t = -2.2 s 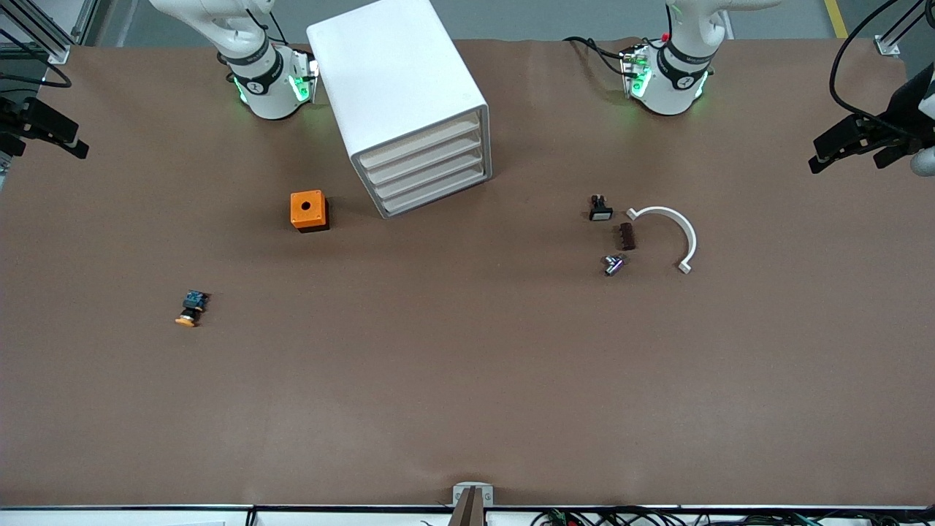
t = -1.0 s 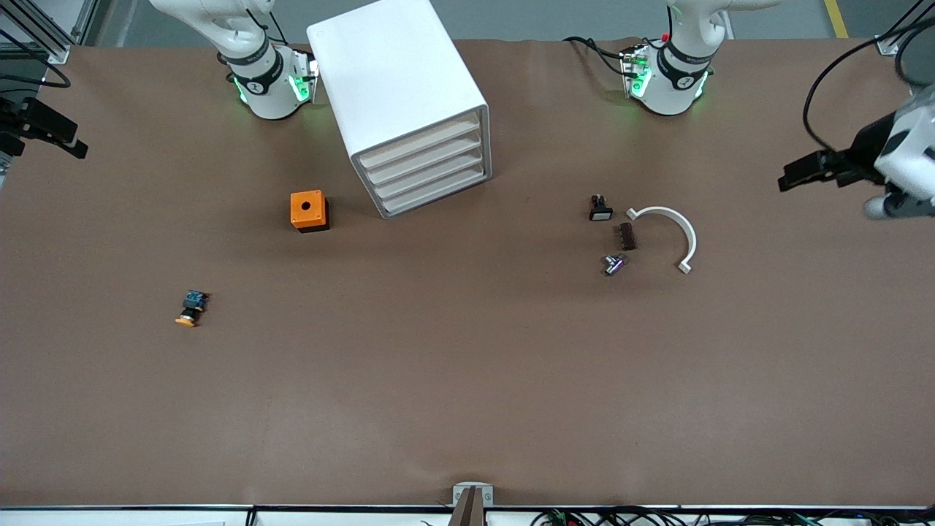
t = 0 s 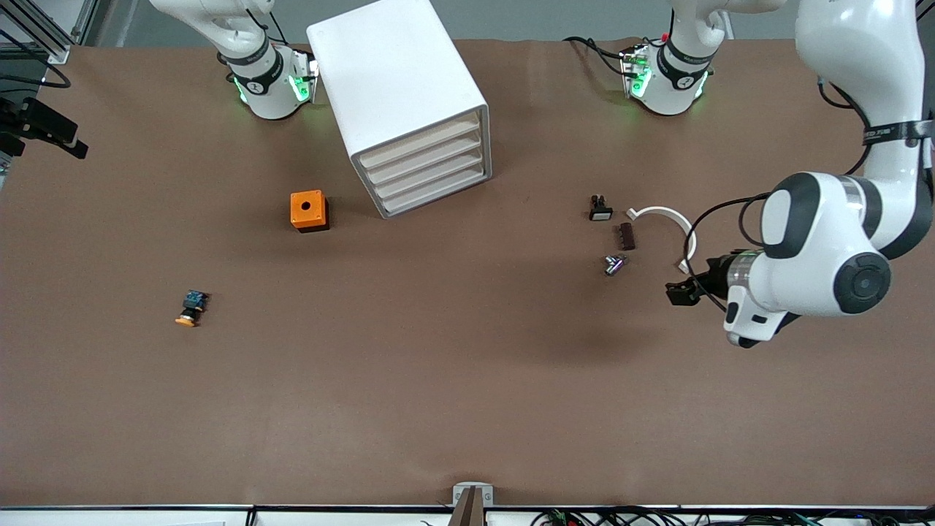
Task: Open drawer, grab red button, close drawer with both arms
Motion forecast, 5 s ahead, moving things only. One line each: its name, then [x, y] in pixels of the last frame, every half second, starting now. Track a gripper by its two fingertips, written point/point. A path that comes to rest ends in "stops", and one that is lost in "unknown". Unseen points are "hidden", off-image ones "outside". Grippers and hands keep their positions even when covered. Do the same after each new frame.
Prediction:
robot's left gripper: [671, 288]/[708, 265] [601, 270]/[631, 238] [560, 274]/[576, 234] [525, 264]/[531, 224] [502, 230]/[502, 196] [482, 205]/[482, 177] [464, 174]/[464, 155] [460, 149]/[459, 132] [458, 140]/[458, 126] stops
robot's right gripper: [24, 151]/[84, 153] [24, 151]/[83, 153] [24, 151]/[83, 153] [24, 151]/[83, 153] [24, 151]/[83, 153] [23, 151]/[83, 153] [23, 151]/[83, 153] [23, 151]/[83, 153] [20, 152]/[80, 154] [20, 156]/[80, 158] [61, 199]/[114, 203]

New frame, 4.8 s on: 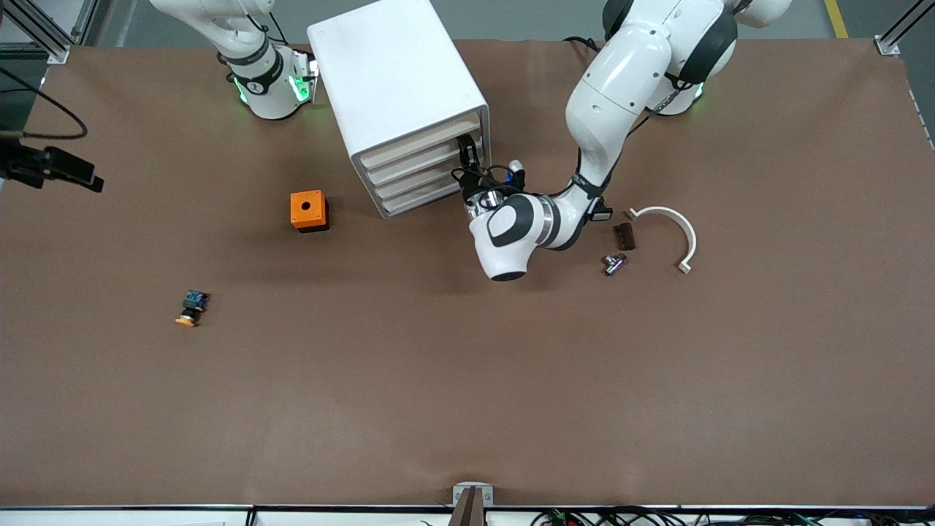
red push button: hidden [431, 153] [438, 167] [447, 184] [453, 193] stops
white drawer: [403, 117] [412, 135] [423, 157] [432, 173] [438, 183] stops
robot's left gripper: [458, 131]/[458, 129] [464, 142]/[464, 140] [473, 171]/[473, 169] [482, 193]/[482, 190] [489, 205]/[489, 200] [491, 216]/[490, 198] [492, 233]/[498, 203] [507, 258]/[524, 221] [519, 287]/[543, 251] [528, 327]/[556, 297] [527, 345]/[559, 319]
robot's right gripper: [45, 183]/[100, 187] [57, 212]/[111, 216] [113, 210]/[160, 224] [216, 194]/[256, 220] [330, 170]/[365, 202] [396, 174]/[429, 205] [421, 168]/[452, 197] [440, 176]/[469, 204] [443, 175]/[472, 203] [445, 174]/[474, 202] [453, 181]/[471, 199]

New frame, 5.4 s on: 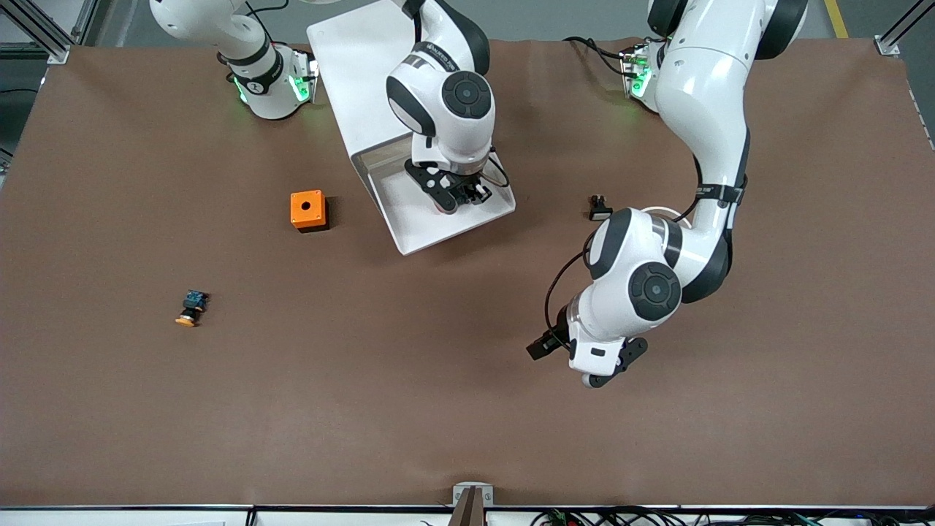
red push button: [453, 193] [401, 222] [334, 260] [272, 294] [240, 311] [228, 309] stops
white drawer: [438, 183] [438, 183] [438, 183] [438, 183] [438, 182] [433, 173] [420, 149] [413, 136] [407, 124] [403, 117] [403, 117]
robot's left gripper: [534, 348]/[568, 323] [506, 329]/[545, 311] [476, 292]/[517, 278] [459, 269]/[500, 258] [457, 258]/[497, 248] [441, 238]/[481, 231] [421, 214]/[461, 208] [411, 195]/[450, 191] [405, 181]/[443, 178] [405, 182]/[444, 177] [443, 241]/[482, 228]
robot's right gripper: [455, 185]/[468, 197] [428, 198]/[442, 212] [333, 240]/[351, 251] [276, 274]/[295, 281] [239, 297]/[258, 299] [227, 294]/[244, 297] [223, 302]/[239, 305] [223, 303]/[239, 306] [224, 303]/[241, 305] [223, 304]/[241, 307] [199, 298]/[238, 303]

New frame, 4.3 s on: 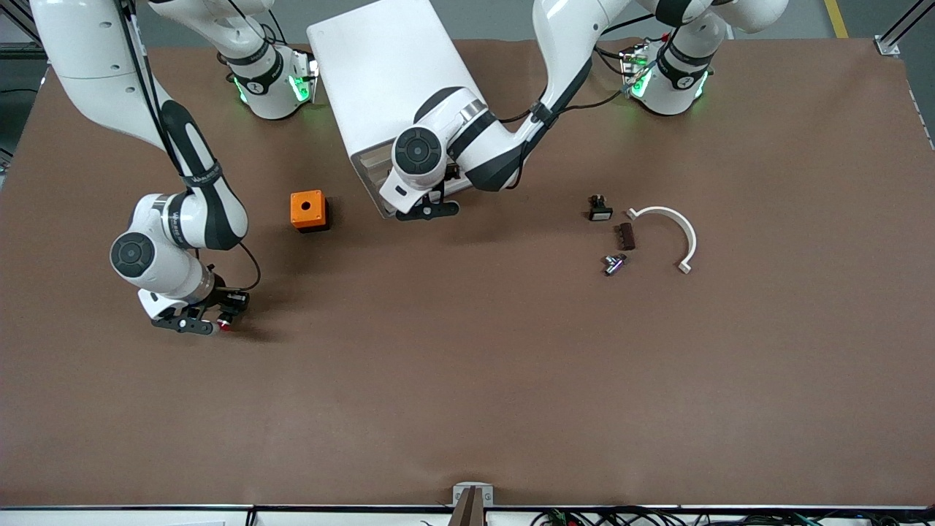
robot's left gripper: [405, 180]/[443, 176] [417, 205]/[455, 197] [482, 268]/[521, 249] [596, 289]/[634, 262] [642, 292]/[681, 265] [738, 245]/[788, 235] [770, 221]/[822, 216] [781, 209]/[832, 203] [791, 206]/[845, 202] [800, 187]/[860, 185] [802, 177]/[862, 174]
robot's right gripper: [225, 303]/[241, 306] [214, 306]/[243, 310] [179, 281]/[221, 287] [149, 230]/[197, 234] [89, 213]/[143, 211] [60, 206]/[114, 207] [53, 203]/[108, 203] [9, 181]/[72, 181] [11, 170]/[73, 170] [5, 151]/[69, 151] [14, 141]/[75, 142]

